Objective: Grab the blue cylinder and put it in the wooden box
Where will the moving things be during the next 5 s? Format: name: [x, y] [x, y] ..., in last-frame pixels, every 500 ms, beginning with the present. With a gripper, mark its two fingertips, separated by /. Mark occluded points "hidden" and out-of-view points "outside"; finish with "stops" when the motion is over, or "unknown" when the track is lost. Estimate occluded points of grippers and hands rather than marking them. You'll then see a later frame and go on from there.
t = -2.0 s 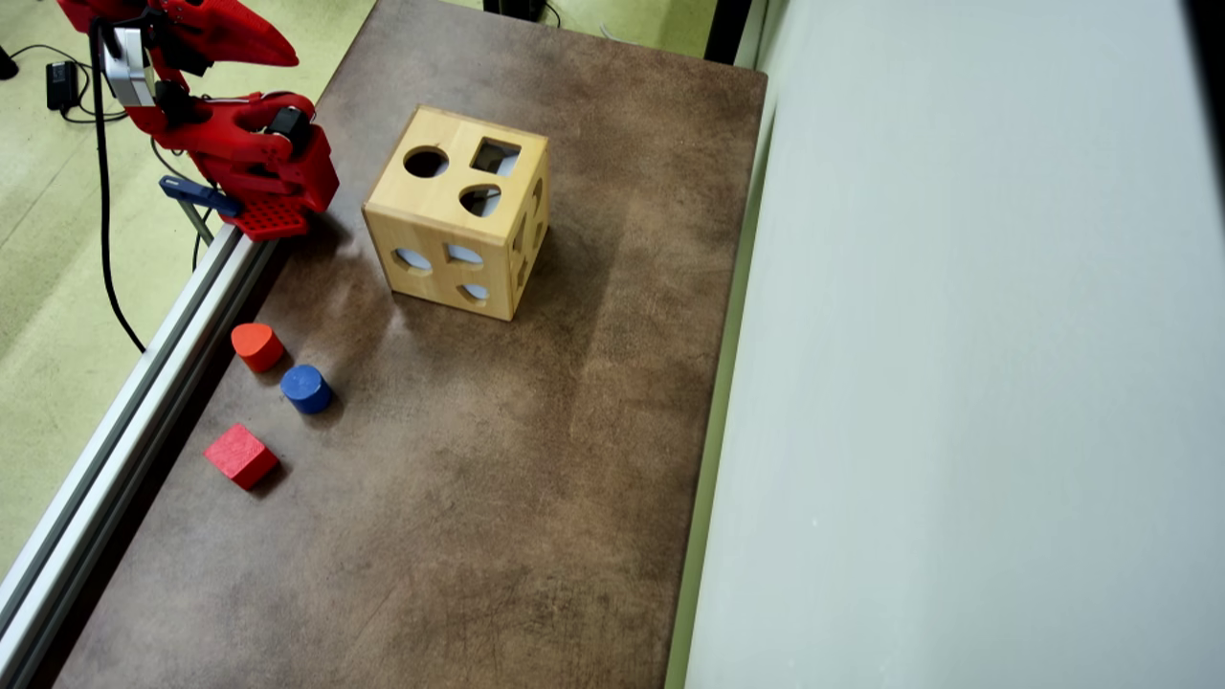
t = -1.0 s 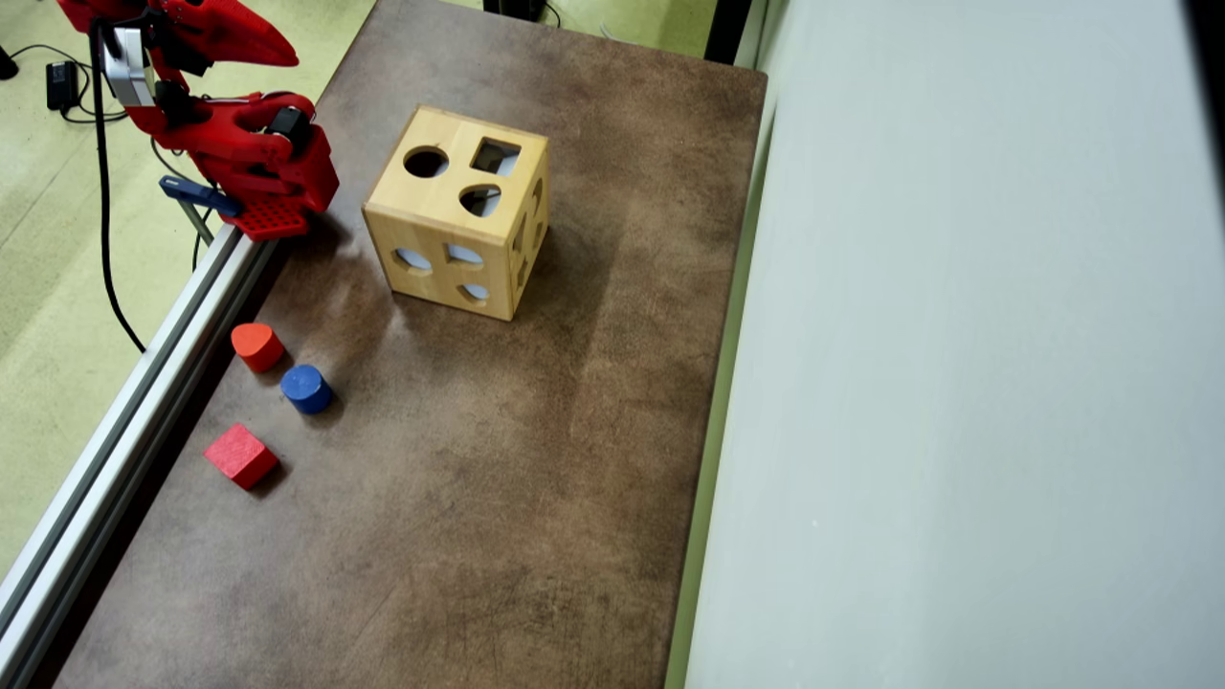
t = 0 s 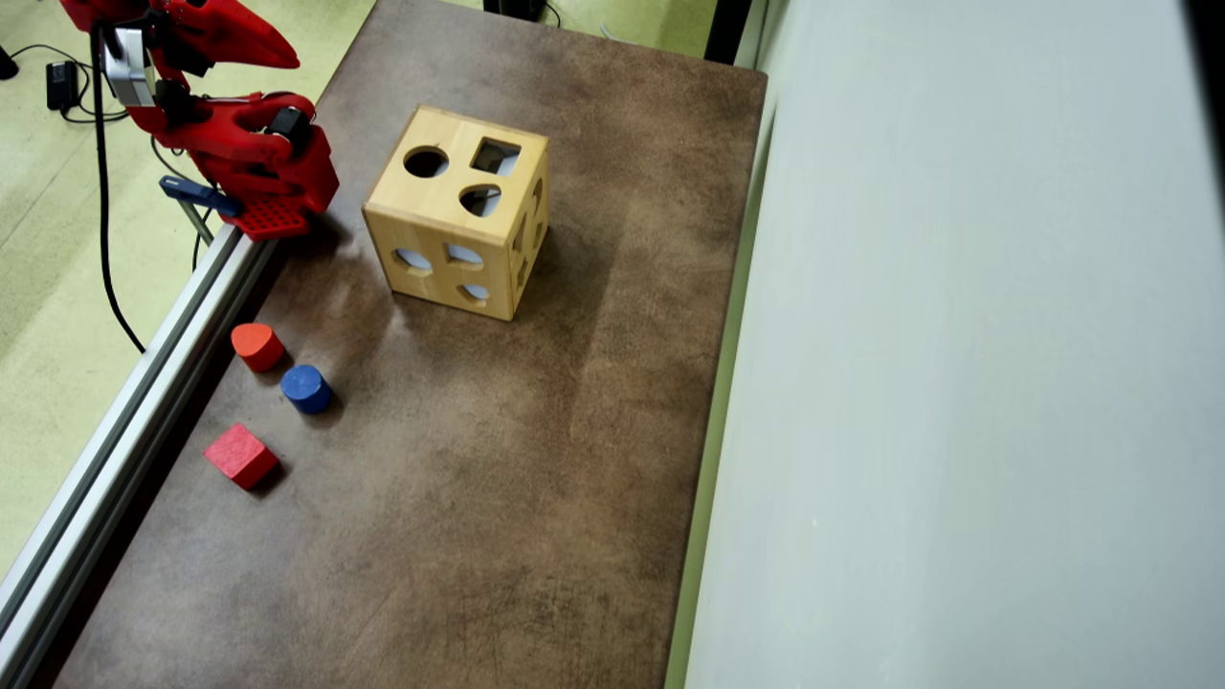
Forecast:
gripper: [308, 69]/[308, 69] [316, 124]/[316, 124] [292, 206]/[293, 207] [291, 274]/[291, 275] [281, 308]/[281, 309] [258, 338]/[259, 338] [276, 344]/[280, 352] [294, 363]/[307, 381] [298, 348]/[315, 370] [296, 349]/[319, 381] [285, 346]/[308, 388]

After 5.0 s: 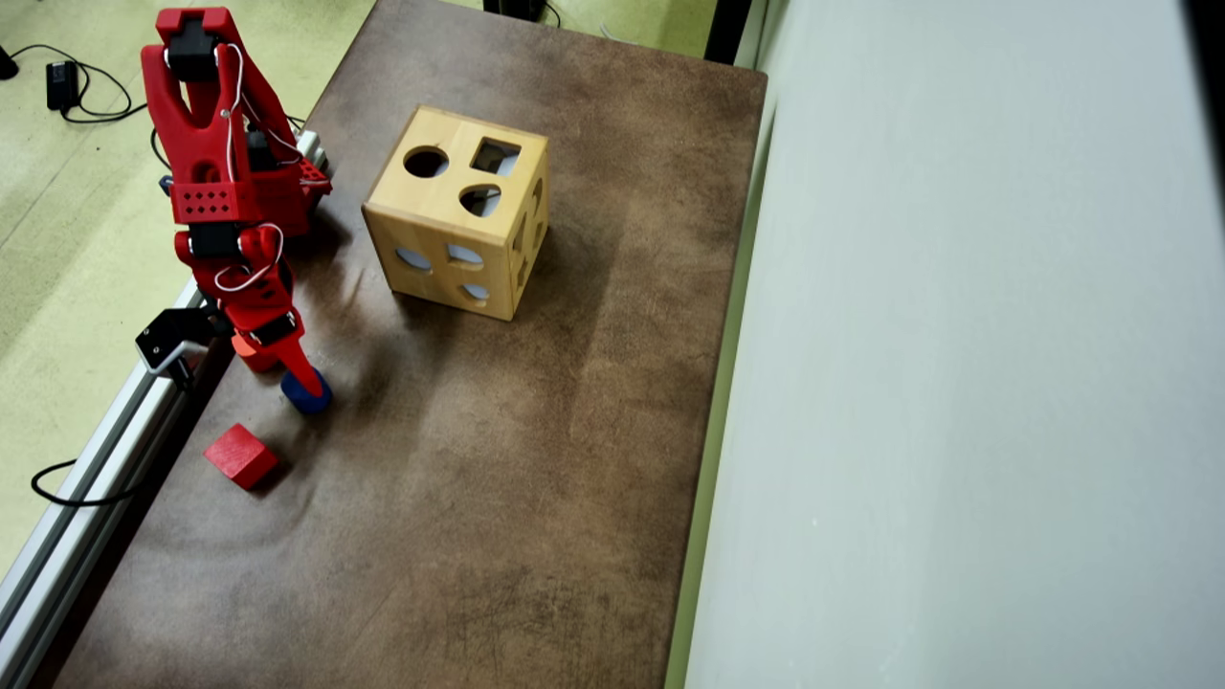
gripper: [285, 346]/[308, 388] [286, 358]/[309, 399] [289, 368]/[313, 411] [292, 367]/[315, 409] [296, 373]/[320, 416] [301, 372]/[327, 414] [301, 372]/[327, 414] [301, 373]/[317, 398] stops

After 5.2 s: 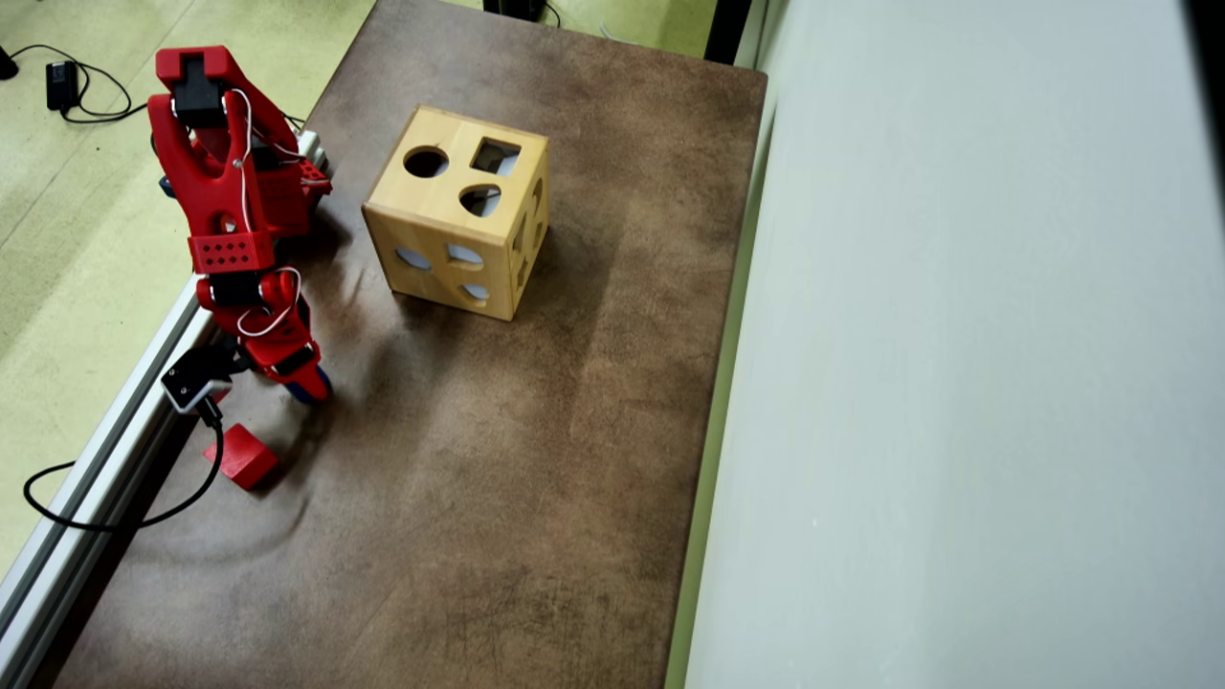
blue cylinder: [306, 381] [295, 355] [288, 318] [299, 263] [338, 196] [364, 169] [387, 153] [404, 144] [421, 134] stops
gripper: [300, 364]/[312, 384] [291, 351]/[304, 371] [291, 308]/[306, 326] [298, 269]/[315, 282] [338, 215]/[357, 219] [369, 165]/[391, 165] [386, 167]/[408, 168] [406, 139]/[431, 139] stops

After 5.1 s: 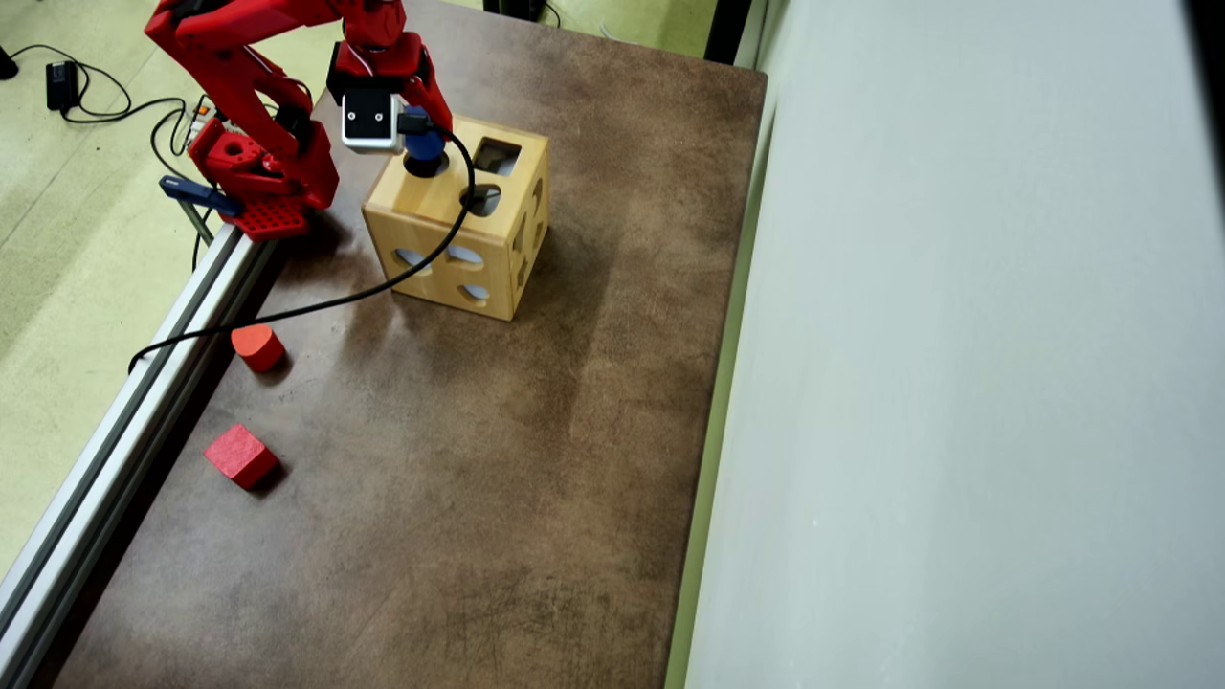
gripper: [404, 142]/[431, 143] [404, 146]/[432, 149] [401, 149]/[429, 152] [399, 157]/[426, 162] [399, 157]/[426, 161] [400, 152]/[428, 155] [401, 152]/[441, 157] [401, 152]/[440, 157] [363, 138]/[364, 138] [320, 95]/[320, 94] [301, 82]/[301, 81]

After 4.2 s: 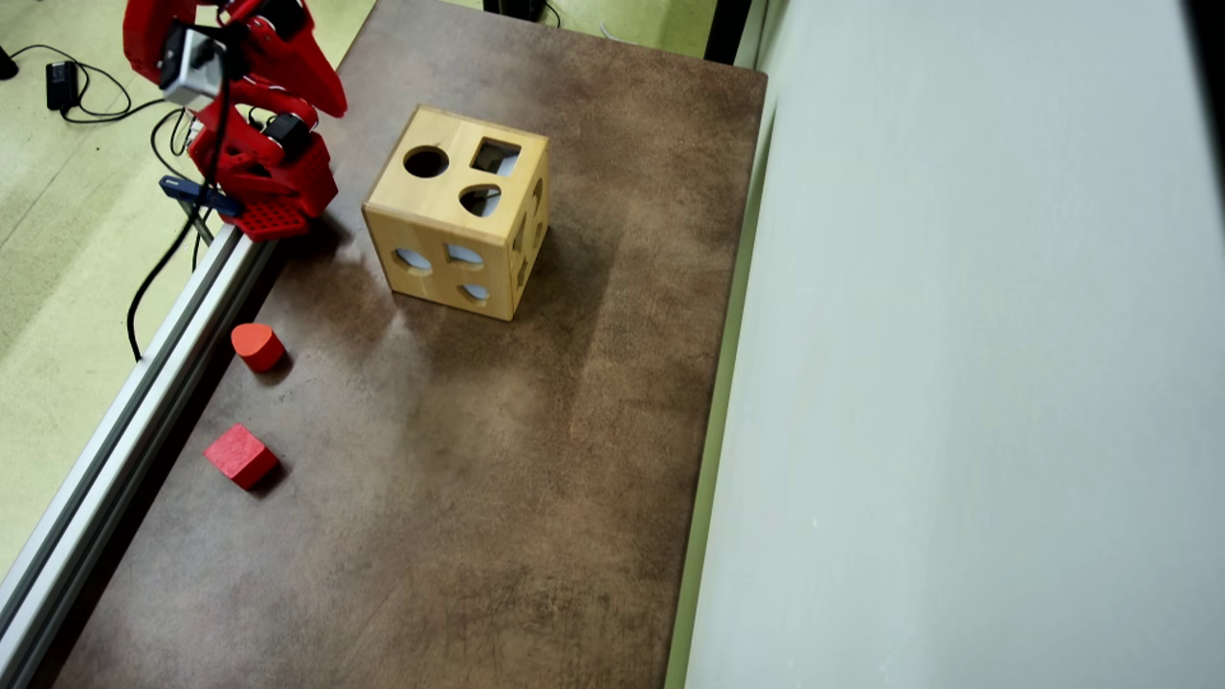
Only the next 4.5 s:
gripper: [345, 120]/[346, 119] [311, 88]/[311, 86] [306, 73]/[306, 72] stops

